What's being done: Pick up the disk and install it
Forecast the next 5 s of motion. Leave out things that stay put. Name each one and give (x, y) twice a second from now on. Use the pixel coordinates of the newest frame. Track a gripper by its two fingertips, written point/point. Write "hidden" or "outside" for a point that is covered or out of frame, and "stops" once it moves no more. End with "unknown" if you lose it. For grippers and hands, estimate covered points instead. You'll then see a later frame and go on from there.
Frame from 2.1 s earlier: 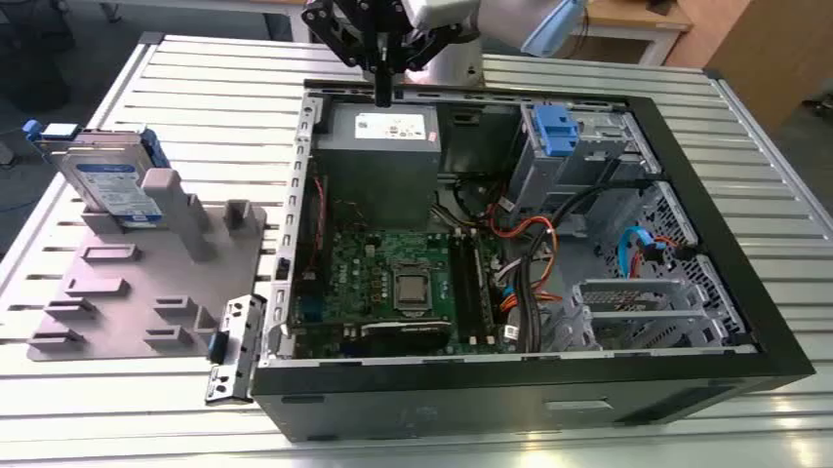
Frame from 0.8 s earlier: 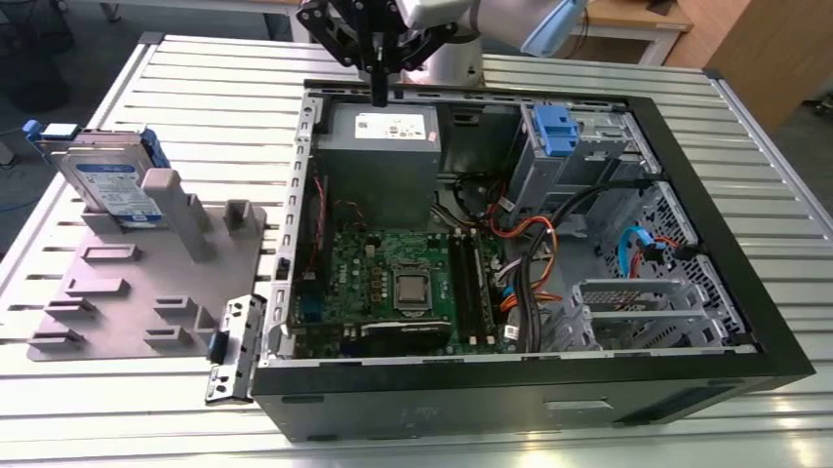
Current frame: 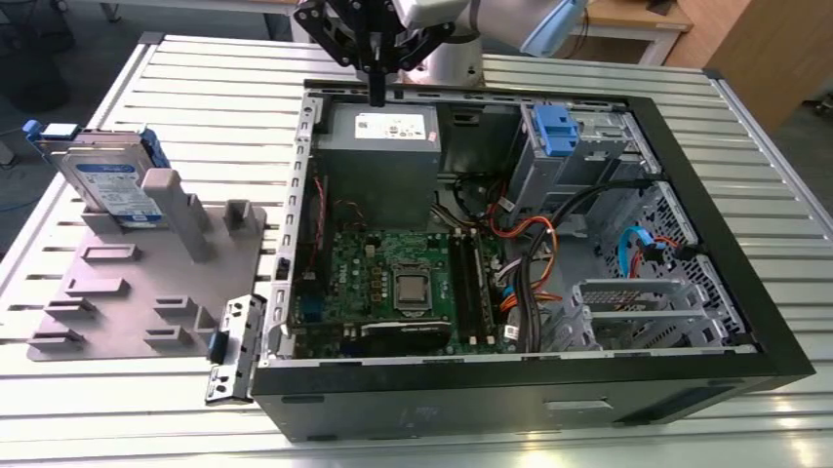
gripper: (374, 107)/(381, 107) (371, 107)/(379, 107) (369, 107)/(377, 107) (368, 107)/(376, 107) (366, 107)/(374, 107) (365, 107)/(373, 107) (363, 107)/(371, 107) (360, 106)/(368, 106) (356, 106)/(364, 106) stops

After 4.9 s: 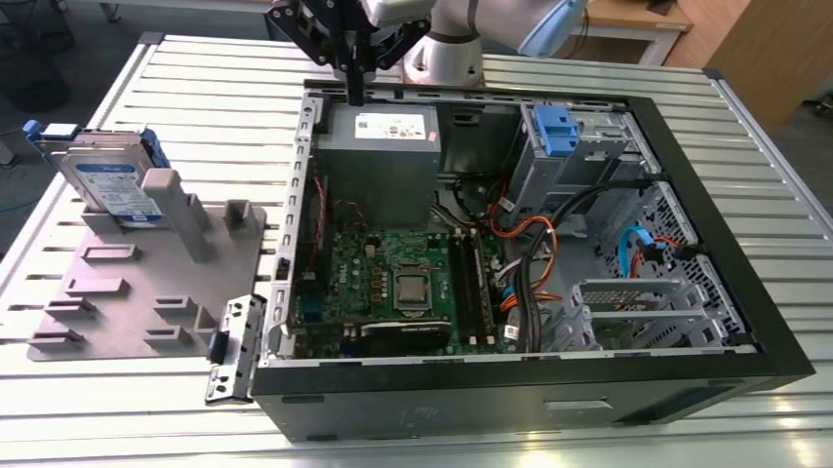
gripper: (351, 105)/(359, 105) (350, 105)/(358, 105) (348, 105)/(356, 105) (346, 105)/(354, 105) (345, 105)/(352, 105) (342, 105)/(350, 105) (341, 105)/(349, 105) stops

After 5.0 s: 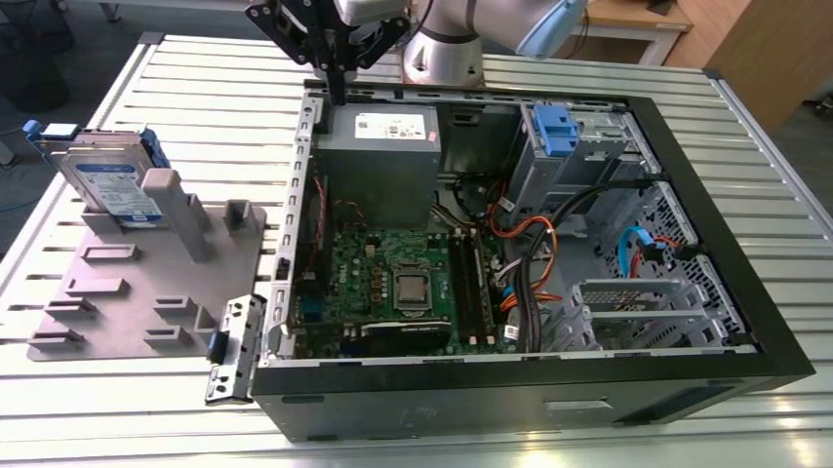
gripper: (335, 105)/(342, 105) (332, 105)/(340, 105) (330, 105)/(338, 105) (329, 105)/(336, 105) (327, 104)/(335, 104) (325, 104)/(332, 104) (322, 104)/(330, 104) (319, 104)/(327, 104) (316, 104)/(324, 104) (312, 104)/(320, 104) (309, 104)/(316, 104)

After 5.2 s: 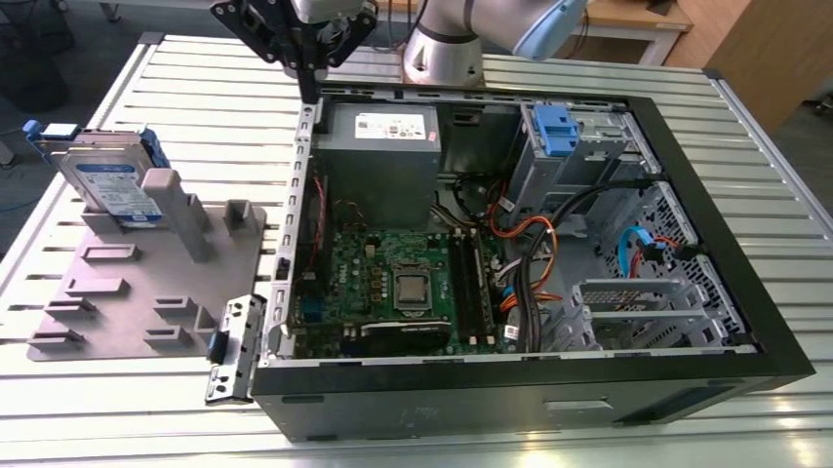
gripper: (307, 104)/(315, 104) (301, 104)/(309, 104) (295, 103)/(303, 103) (290, 103)/(297, 103) (284, 103)/(292, 103) (278, 103)/(286, 103) (274, 103)/(282, 103) (272, 103)/(280, 103) (271, 103)/(279, 103) (268, 102)/(276, 102) (264, 101)/(272, 101)

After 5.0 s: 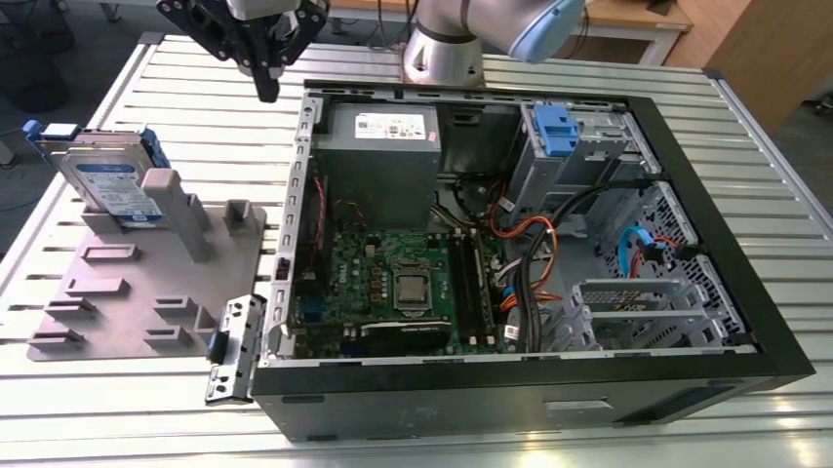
gripper: (264, 101)/(272, 101) (260, 101)/(268, 101) (256, 101)/(264, 101) (251, 101)/(258, 101) (245, 101)/(253, 101) (240, 101)/(248, 101) (237, 101)/(244, 101) (236, 101)/(243, 101) (235, 101)/(243, 101) (230, 101)/(238, 101) (221, 101)/(228, 101)

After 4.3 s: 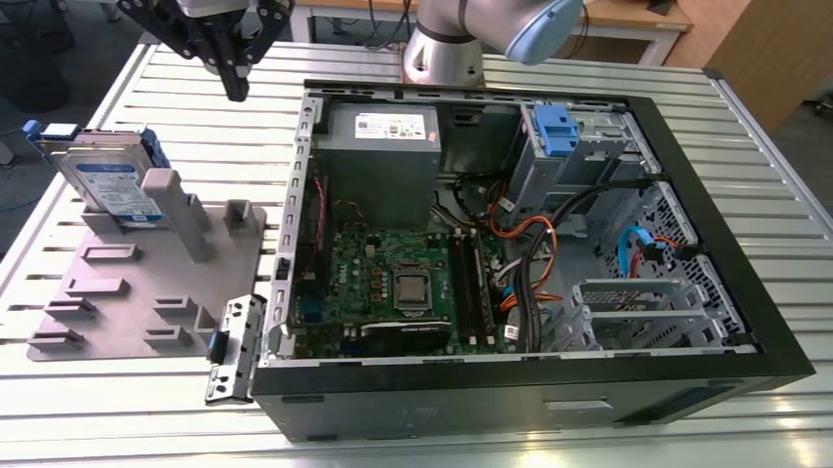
gripper: (234, 101)/(242, 101) (224, 101)/(232, 101) (215, 101)/(223, 101) (205, 100)/(213, 100) (201, 100)/(209, 100) (198, 100)/(206, 100) (195, 100)/(203, 100) (190, 100)/(198, 100) (184, 100)/(192, 100) (175, 100)/(183, 100) (166, 99)/(174, 99)

